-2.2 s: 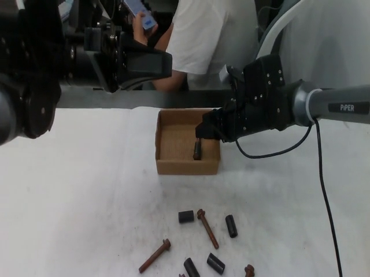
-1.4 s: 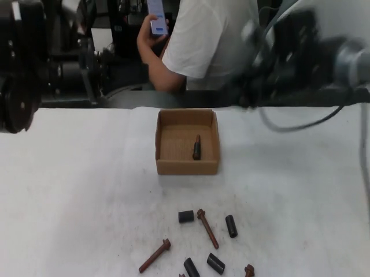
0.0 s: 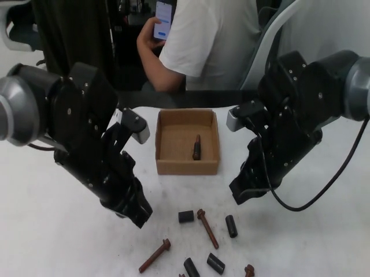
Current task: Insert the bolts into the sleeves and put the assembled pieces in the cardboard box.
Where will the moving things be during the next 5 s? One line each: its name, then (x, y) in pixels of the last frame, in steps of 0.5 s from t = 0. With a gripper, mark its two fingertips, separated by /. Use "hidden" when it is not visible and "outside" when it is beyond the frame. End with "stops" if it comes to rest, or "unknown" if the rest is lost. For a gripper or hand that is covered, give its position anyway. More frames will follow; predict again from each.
rusty bolt: (156, 256) (156, 256) (156, 256) (156, 256) (156, 256) (156, 256) (156, 256) (156, 256) (155, 256) (155, 256) (168, 238)
left gripper: (143, 226)/(149, 214) (145, 231)/(139, 221) (143, 274)/(128, 262) (149, 259)/(132, 245) (155, 266)/(137, 249) (160, 273)/(143, 254) (164, 276)/(146, 257) (166, 276)/(149, 258) (170, 275)/(152, 255) (169, 275)/(156, 259) (183, 253)/(170, 239)
right gripper: (238, 203)/(231, 187) (228, 206)/(227, 185) (228, 205)/(227, 185) (226, 205)/(227, 185) stops

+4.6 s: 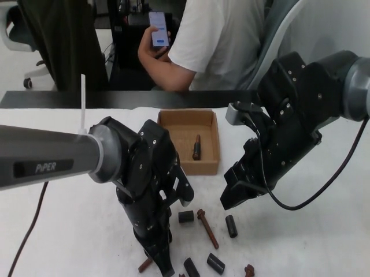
rusty bolt: (155, 256) (171, 234) (156, 182) (145, 170) (135, 158) (130, 147) (128, 142) (128, 140) (128, 140) (129, 141) (131, 141)
left gripper: (169, 275)/(156, 260) (186, 247)/(173, 234) (175, 186)/(162, 179) (165, 171)/(153, 166) (154, 157)/(143, 153) (149, 146)/(139, 142) (148, 140)/(137, 137) stops
right gripper: (223, 206)/(227, 184) (224, 206)/(227, 184) (245, 215)/(243, 192) (240, 220)/(238, 197) (235, 225)/(233, 203) (233, 228)/(231, 207) (235, 230)/(232, 208) (230, 241)/(226, 221) (224, 239)/(219, 220) (224, 235)/(218, 217) (226, 236)/(219, 220)

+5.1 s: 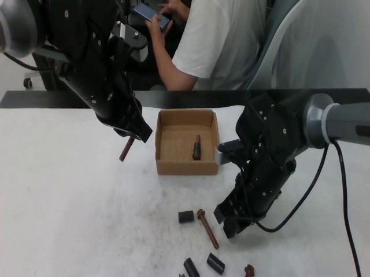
rusty bolt: (131, 141) (131, 141) (131, 141) (161, 102) (165, 36) (156, 19) (153, 26) (160, 31) (171, 37) (171, 27) (170, 16)
black sleeve: (230, 227) hidden (227, 229) (198, 133) (190, 110) (193, 108) (198, 115) (196, 124) (191, 126) (184, 123) (177, 121)
left gripper: (149, 138)/(139, 136) (149, 138)/(139, 136) (149, 138)/(139, 136) (171, 101)/(166, 101) (172, 25)/(168, 24) (161, 6)/(158, 6) (156, 13)/(153, 14) (165, 18)/(161, 17) (178, 24)/(174, 23) (177, 14)/(173, 13) (175, 4)/(171, 4)
right gripper: (227, 236)/(219, 220) (225, 240)/(218, 223) (225, 239)/(220, 227) (197, 145)/(198, 137) (191, 122)/(192, 114) (193, 120)/(194, 112) (195, 127)/(197, 120) (193, 137)/(196, 130) (188, 139)/(191, 132) (181, 136)/(184, 130) (174, 133)/(176, 127)

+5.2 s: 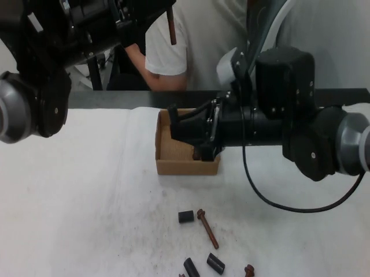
rusty bolt: (169, 12) (172, 42) (162, 40) (159, 43) (161, 46) (165, 50) (167, 52) (169, 56) (173, 60) (180, 64) (189, 73)
black sleeve: (174, 120) (176, 109) (172, 101) (171, 99) (171, 99) (171, 98) (170, 90) (170, 85) (174, 76) (180, 67) (188, 69)
left gripper: (174, 0)/(171, 0) (177, 27)/(173, 25) (168, 26)/(164, 23) (164, 29)/(161, 26) (166, 32)/(162, 30) (170, 34)/(166, 32) (174, 37)/(170, 34) (176, 41)/(172, 39) (178, 45)/(174, 43) (182, 51)/(178, 48) (177, 58)/(172, 52)
right gripper: (171, 132)/(173, 126) (173, 120)/(175, 115) (168, 112)/(171, 107) (168, 111)/(170, 106) (168, 111)/(170, 106) (168, 110)/(170, 105) (166, 101)/(168, 97) (166, 96)/(168, 92) (171, 88)/(173, 84) (176, 78)/(179, 74) (184, 79)/(186, 76)

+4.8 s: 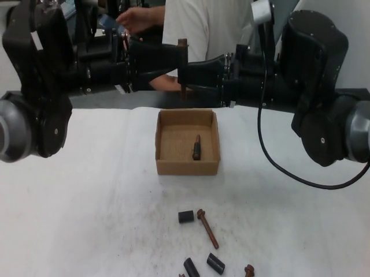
rusty bolt: (183, 69) (197, 78) (195, 101) (188, 102) (189, 106) (191, 122) (189, 127) (191, 135) (189, 144) (192, 146) (191, 147)
black sleeve: (183, 66) (197, 73) (195, 96) (188, 97) (188, 102) (190, 118) (189, 123) (189, 132) (187, 140) (190, 142) (190, 145)
left gripper: (187, 57)/(182, 54) (161, 61)/(158, 50) (157, 58)/(154, 52) (148, 86)/(146, 79) (115, 177)/(121, 162) (116, 164)/(120, 149) (114, 159)/(120, 142) stops
right gripper: (178, 76)/(180, 73) (192, 84)/(194, 80) (191, 106)/(193, 102) (184, 106)/(187, 102) (184, 110)/(187, 106) (186, 126)/(189, 122) (185, 131)/(188, 126) (186, 138)/(189, 133) (184, 148)/(187, 142) (188, 151)/(190, 144) (186, 153)/(188, 143)

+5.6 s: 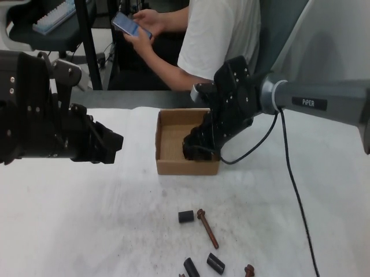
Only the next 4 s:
left gripper: (115, 157)/(122, 142) (116, 151)/(122, 138) (116, 144)/(123, 134) (125, 165)/(131, 154) (139, 203)/(145, 189) (148, 244)/(144, 229) (156, 276)/(144, 262) (159, 276)/(147, 273) (166, 276)/(154, 276)
right gripper: (184, 156)/(186, 143) (212, 132)/(212, 121) (239, 109)/(239, 99) (260, 120)/(258, 111) (276, 155)/(271, 146) (271, 156)/(266, 147) (267, 158)/(262, 148) stops

